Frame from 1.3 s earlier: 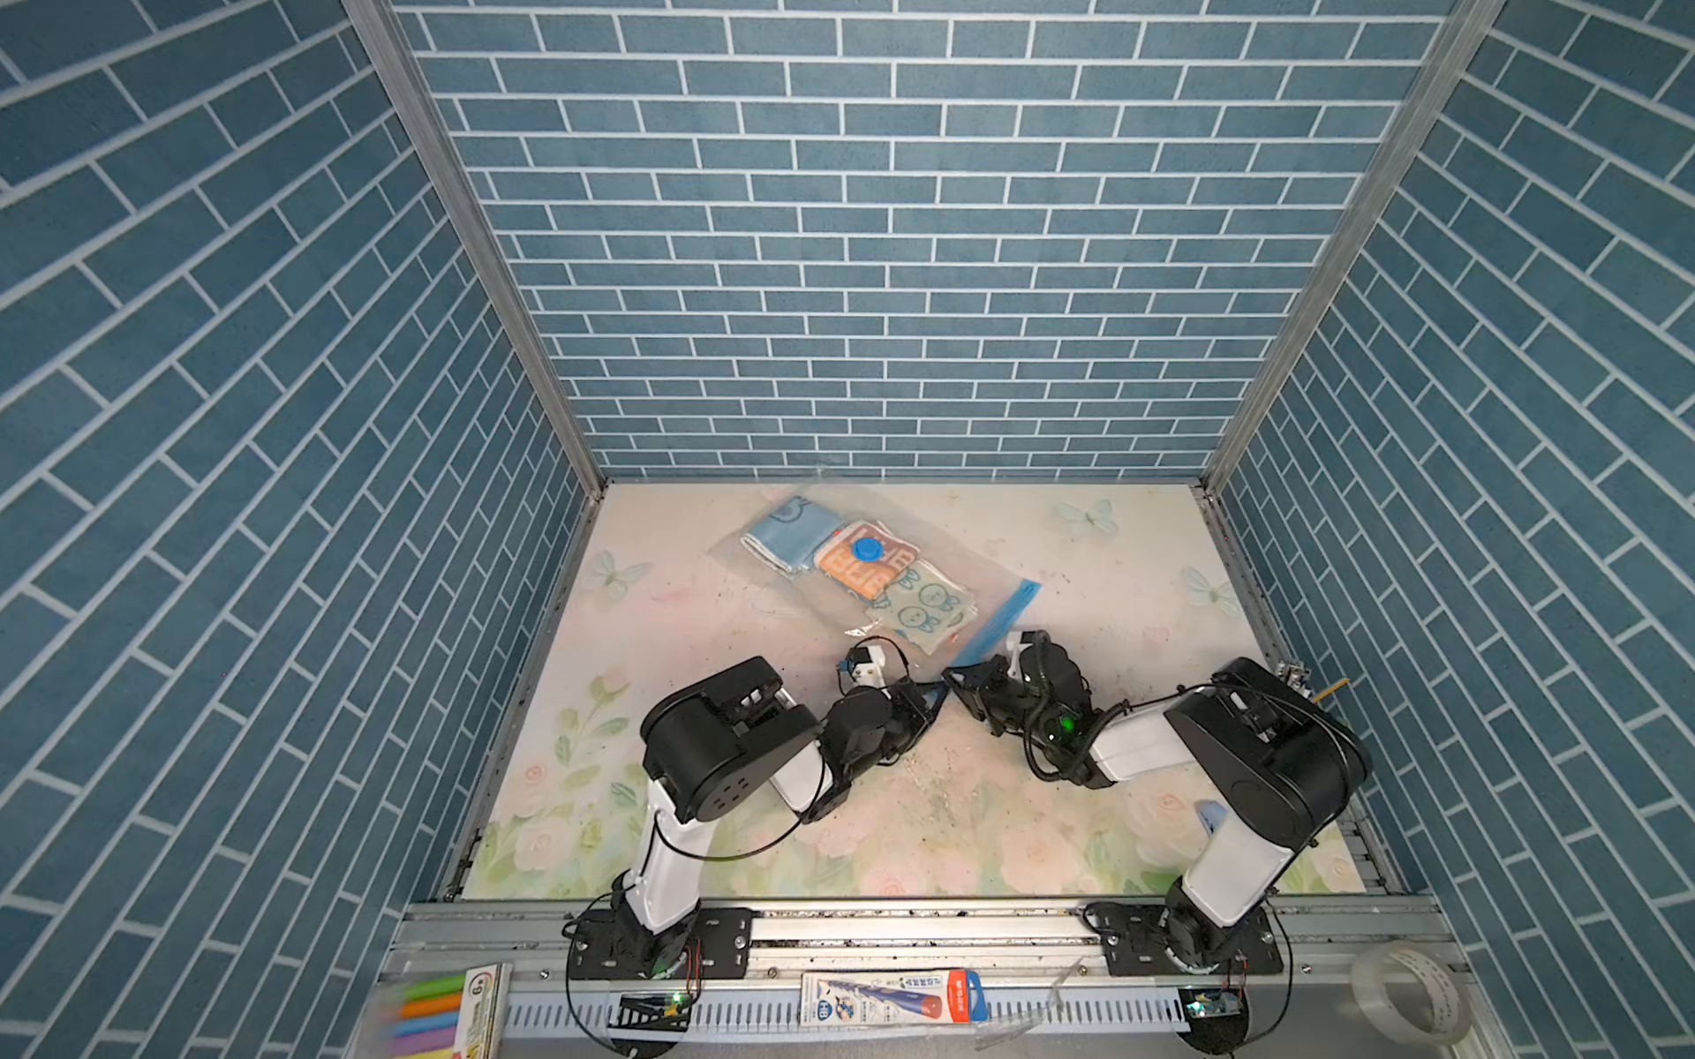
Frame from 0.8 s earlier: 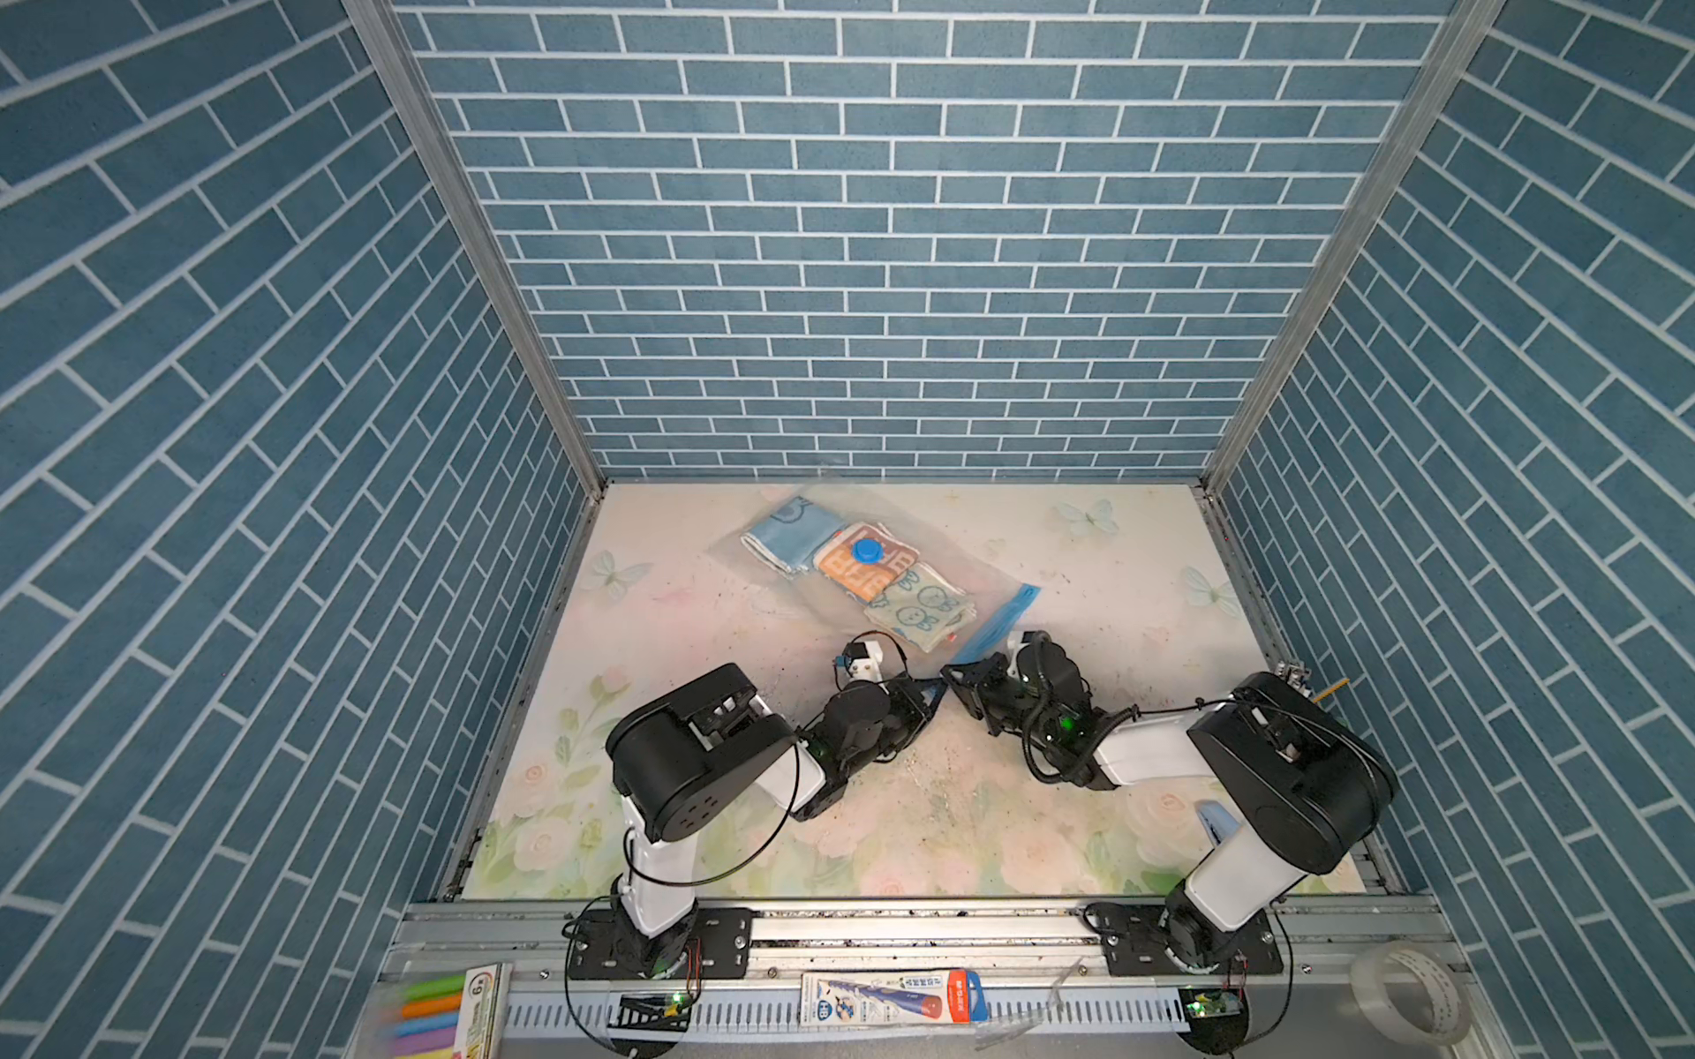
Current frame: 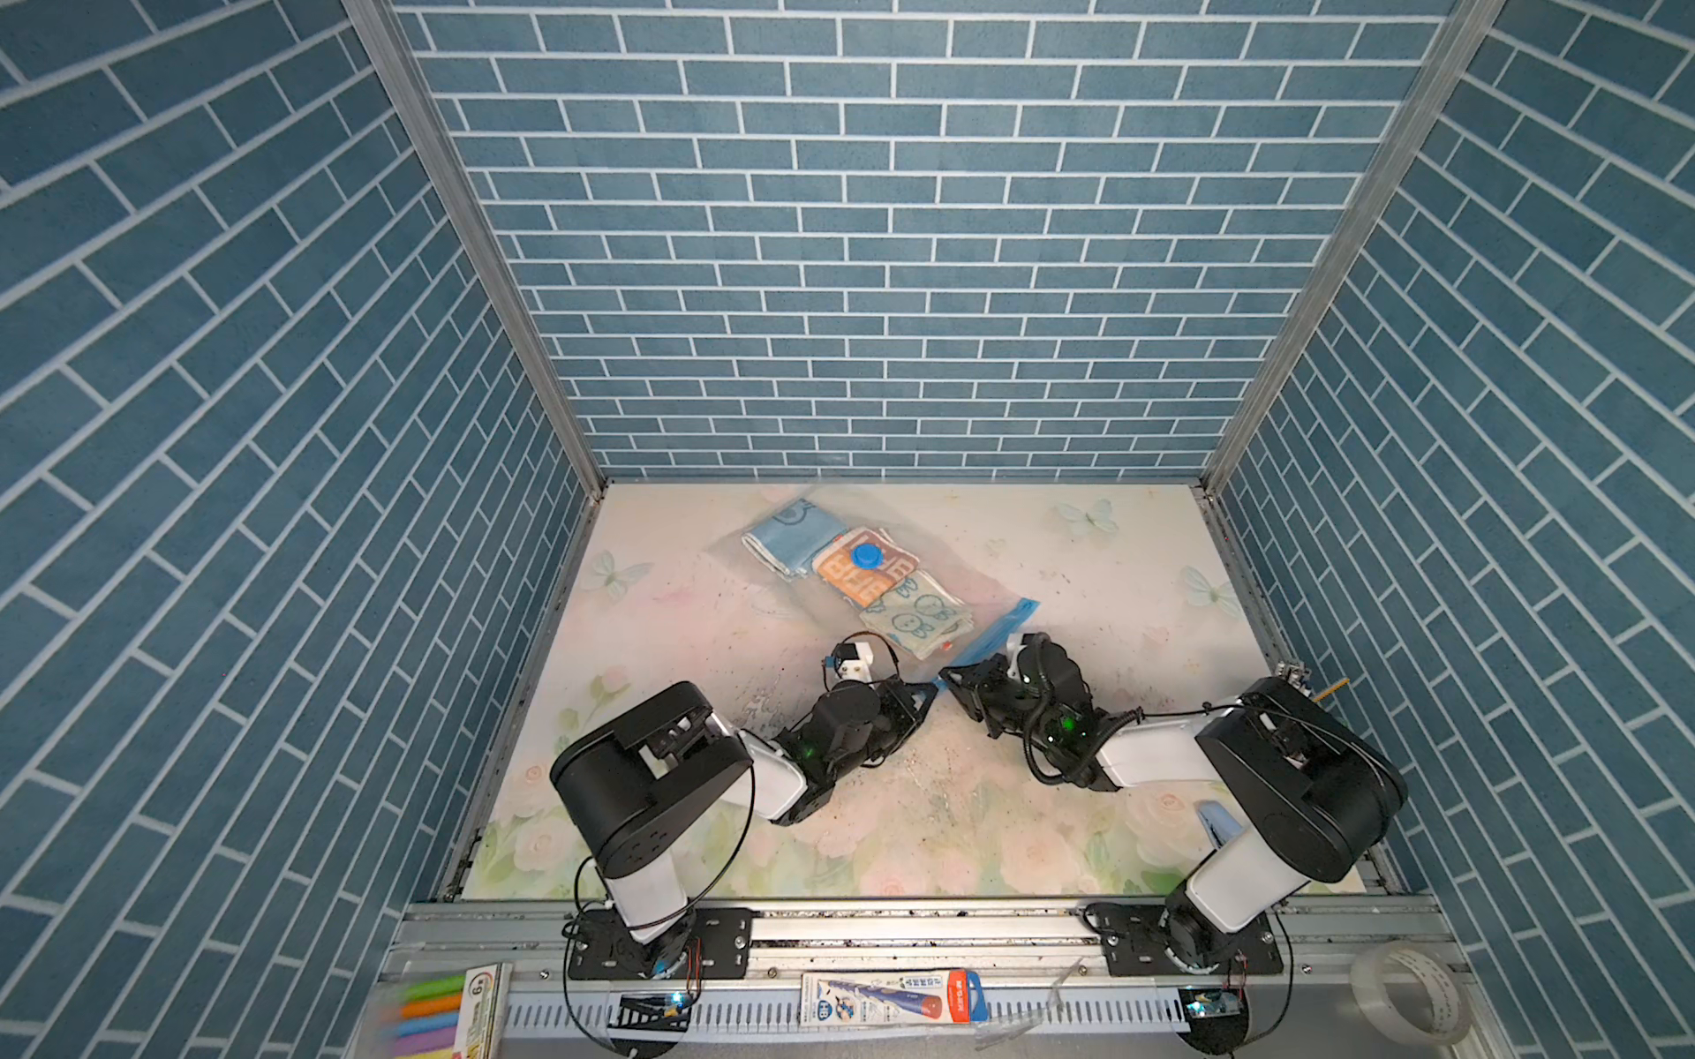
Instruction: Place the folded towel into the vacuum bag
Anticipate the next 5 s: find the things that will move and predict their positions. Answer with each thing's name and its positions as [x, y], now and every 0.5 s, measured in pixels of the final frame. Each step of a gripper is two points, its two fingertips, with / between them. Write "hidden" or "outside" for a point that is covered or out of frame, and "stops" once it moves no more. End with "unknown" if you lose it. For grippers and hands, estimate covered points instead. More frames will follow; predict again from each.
clear vacuum bag with folded towels: [877, 588] [877, 593] [871, 596] [869, 602] [866, 609] [863, 612] [863, 614] [863, 614] [863, 616] stops
left gripper: [935, 683]/[938, 691] [927, 688]/[930, 696] [919, 694]/[922, 702] [910, 696]/[913, 704] [895, 696]/[898, 704] [882, 699]/[885, 710] [877, 704]/[879, 712] [872, 704]/[875, 714] [871, 704]/[874, 715] [844, 710]/[847, 720] [810, 717]/[813, 727]
right gripper: [938, 670]/[943, 678] [943, 672]/[948, 680] [948, 670]/[953, 680] [968, 665]/[971, 676] [977, 662]/[980, 672] [983, 662]/[985, 672] [993, 662]/[999, 672] [1002, 662]/[1005, 672] [1008, 662]/[1013, 672] [1008, 649]/[1014, 659] [1007, 632]/[1014, 643]

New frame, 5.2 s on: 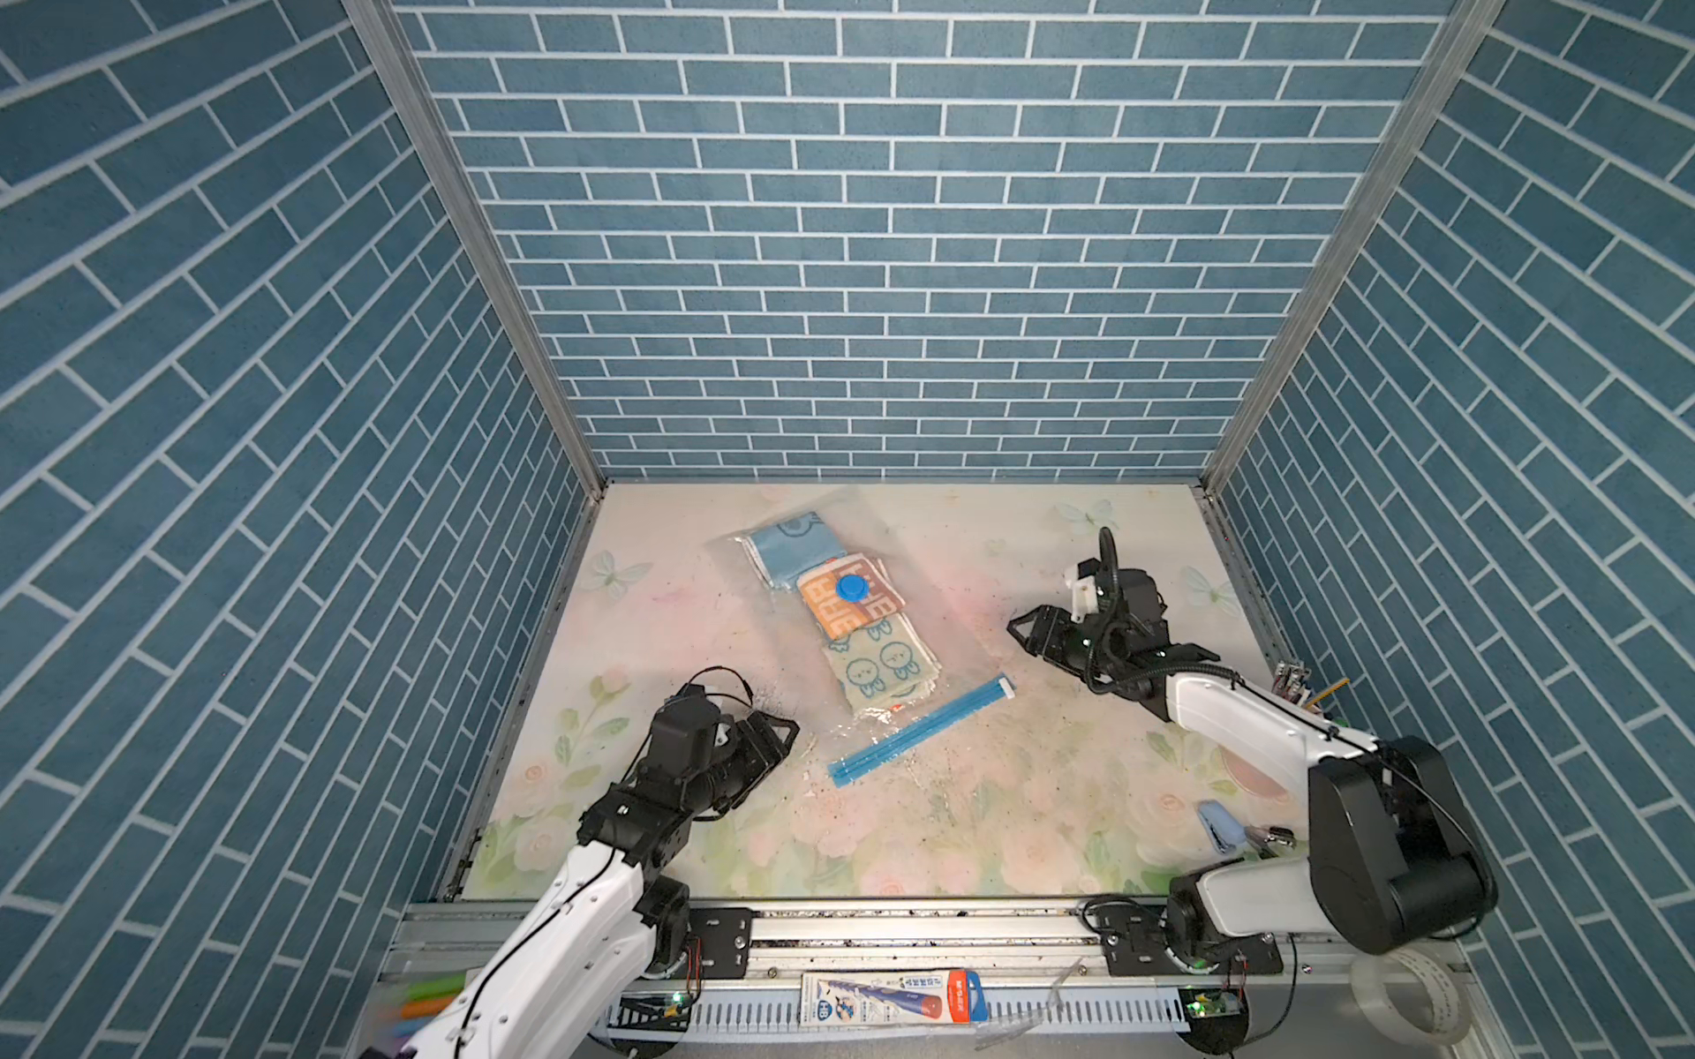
clear vacuum bag with folded towels: [858, 630] [858, 630] [858, 630] [861, 630] [882, 641] [913, 665] [924, 678] stops
left gripper: [795, 720]/[797, 731] [801, 693]/[802, 703] [801, 667]/[801, 678] [801, 658]/[803, 668] [819, 655]/[821, 666] [841, 659]/[842, 671] [809, 615]/[814, 651] [715, 575]/[734, 632] [694, 618]/[711, 664] [725, 622]/[730, 668] [736, 621]/[738, 669]
right gripper: [1006, 625]/[1014, 635] [977, 616]/[982, 625] [950, 609]/[956, 617] [940, 627]/[945, 635] [955, 664]/[960, 672] [987, 698]/[992, 707] [1027, 667]/[1033, 692] [1080, 595]/[1075, 641] [1115, 609]/[1111, 652] [1138, 629]/[1130, 670] [1126, 619]/[1118, 661]

